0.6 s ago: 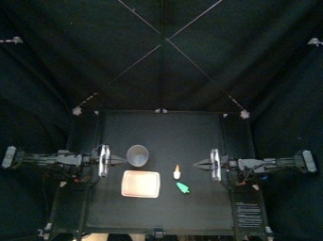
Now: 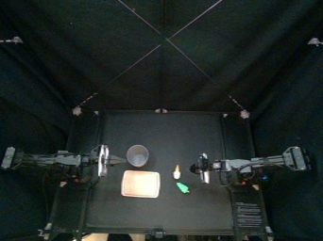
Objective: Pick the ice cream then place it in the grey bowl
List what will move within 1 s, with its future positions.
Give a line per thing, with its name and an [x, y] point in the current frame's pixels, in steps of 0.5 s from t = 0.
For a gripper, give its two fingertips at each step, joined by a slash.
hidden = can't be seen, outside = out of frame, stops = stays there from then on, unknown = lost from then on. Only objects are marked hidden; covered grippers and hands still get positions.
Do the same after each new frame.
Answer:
right gripper: [190, 168]/[190, 170] [186, 164]/[186, 179] [176, 166]/[176, 181]

